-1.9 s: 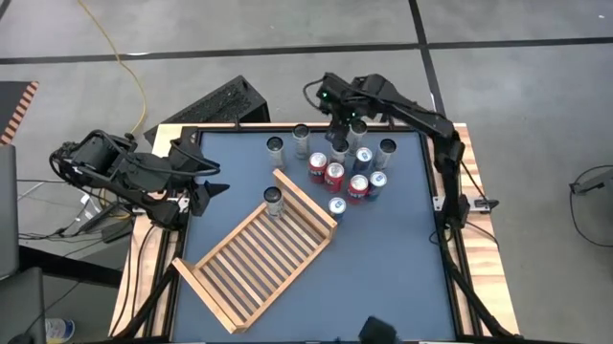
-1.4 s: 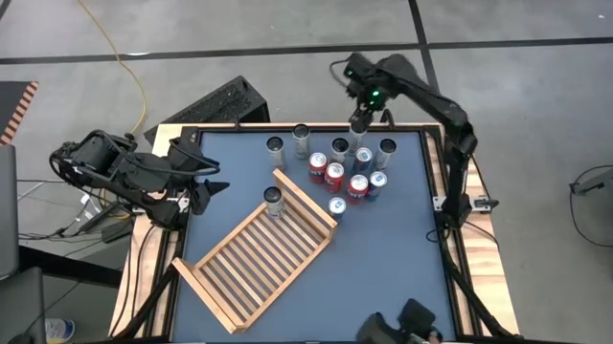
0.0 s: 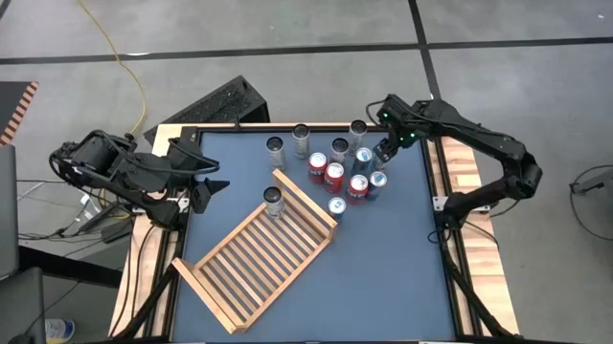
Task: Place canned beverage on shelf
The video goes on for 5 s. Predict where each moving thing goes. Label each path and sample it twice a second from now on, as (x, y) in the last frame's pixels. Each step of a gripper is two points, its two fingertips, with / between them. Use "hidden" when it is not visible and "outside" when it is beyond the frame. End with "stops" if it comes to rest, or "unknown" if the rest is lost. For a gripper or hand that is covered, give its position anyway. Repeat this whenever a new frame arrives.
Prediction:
robot's right gripper: (383, 149)/(396, 139) (379, 155)/(393, 143) (381, 154)/(395, 142) (382, 156)/(394, 146) (387, 154)/(393, 149) (395, 151)/(399, 148) (381, 149)/(396, 139) (377, 148)/(393, 138) (378, 146)/(392, 137) (382, 145)/(390, 140) (388, 139)/(395, 133)

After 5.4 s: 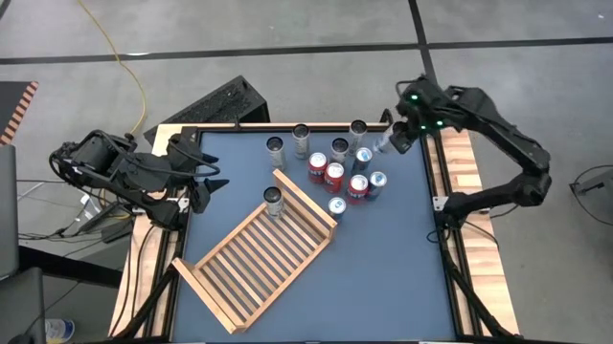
robot's left gripper: (221, 160)/(230, 180) (221, 160)/(230, 180) (221, 160)/(230, 180) (222, 164)/(229, 186) (223, 169)/(228, 192) (224, 171)/(227, 195) stops
robot's right gripper: (395, 134)/(402, 127) (400, 160)/(403, 149) (396, 228)/(390, 215) (374, 258)/(365, 247) (352, 275)/(344, 263) (350, 279)/(341, 267) (349, 282)/(339, 263) (350, 288)/(341, 264) (349, 284)/(359, 261) (341, 273)/(358, 256) (340, 282)/(357, 265)

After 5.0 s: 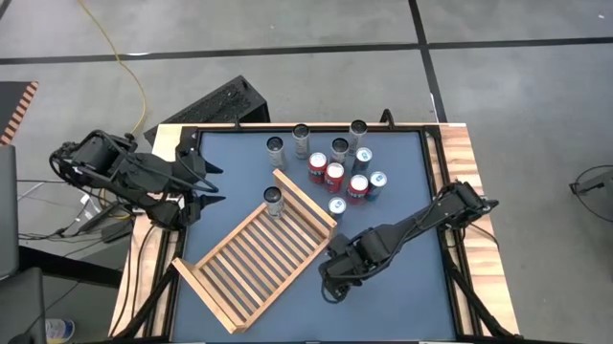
silver can with dark lid: hidden hidden hidden hidden (337, 258) (321, 244) (299, 229) (290, 222) (290, 221) stops
robot's left gripper: (224, 173)/(226, 197) (224, 173)/(226, 197) (224, 173)/(226, 197) (224, 172)/(226, 197) (224, 172)/(227, 197) (224, 172)/(227, 197) (225, 172)/(227, 196) (224, 170)/(228, 194) (223, 167)/(230, 189) stops
robot's right gripper: (340, 282)/(357, 265) (340, 283)/(356, 267) (345, 280)/(353, 271) (346, 278)/(352, 268) (348, 268)/(351, 256) (331, 244)/(333, 232) (311, 227)/(310, 215) (303, 220)/(298, 208) (302, 222)/(295, 212) (305, 221)/(296, 213) (308, 221)/(299, 213)

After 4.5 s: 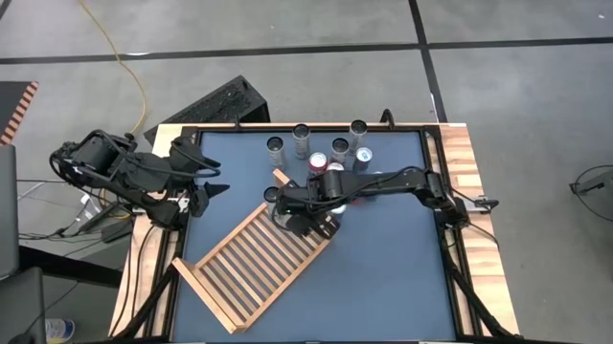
robot's right gripper: (305, 221)/(296, 213) (308, 221)/(299, 213) (310, 225)/(300, 218) (314, 229)/(304, 222) (314, 230)/(303, 222) (309, 232)/(296, 220) (308, 233)/(296, 220) (308, 232)/(295, 218) (303, 231)/(291, 216) (307, 229)/(297, 212) (306, 228)/(306, 228)

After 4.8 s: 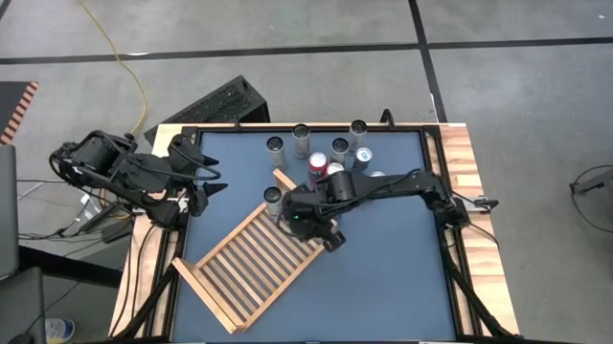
robot's left gripper: (221, 163)/(229, 184) (220, 163)/(228, 185) (220, 163)/(228, 185) (220, 163)/(228, 185) (219, 163)/(227, 185) (220, 163)/(227, 185) (222, 163)/(230, 185) (263, 179)/(268, 203) (295, 202)/(295, 223) (301, 208)/(302, 229) (301, 208)/(301, 229)
robot's right gripper: (309, 230)/(305, 224) (308, 228)/(308, 227) (303, 225)/(303, 225) (301, 223)/(301, 223) (303, 222)/(303, 222) (300, 220)/(300, 220) (304, 224)/(304, 224) (329, 206)/(329, 206) (357, 187)/(357, 187) (357, 190)/(357, 190) (359, 197)/(359, 197)

